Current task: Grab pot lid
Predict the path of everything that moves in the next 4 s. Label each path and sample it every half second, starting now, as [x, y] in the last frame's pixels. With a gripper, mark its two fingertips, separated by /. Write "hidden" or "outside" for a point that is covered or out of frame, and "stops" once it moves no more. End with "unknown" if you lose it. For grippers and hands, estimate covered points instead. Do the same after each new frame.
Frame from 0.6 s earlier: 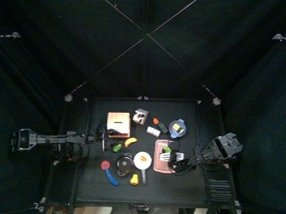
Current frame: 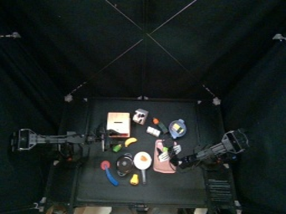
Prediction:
robot's left gripper: [121, 135]/[121, 144] [120, 145]/[119, 155] [121, 155]/[118, 166] [125, 160]/[122, 171] [126, 161]/[123, 171] [127, 161]/[124, 170] [127, 161]/[124, 170] stops
robot's right gripper: [157, 149]/[166, 145] [153, 147]/[161, 142] [157, 147]/[164, 142] stops

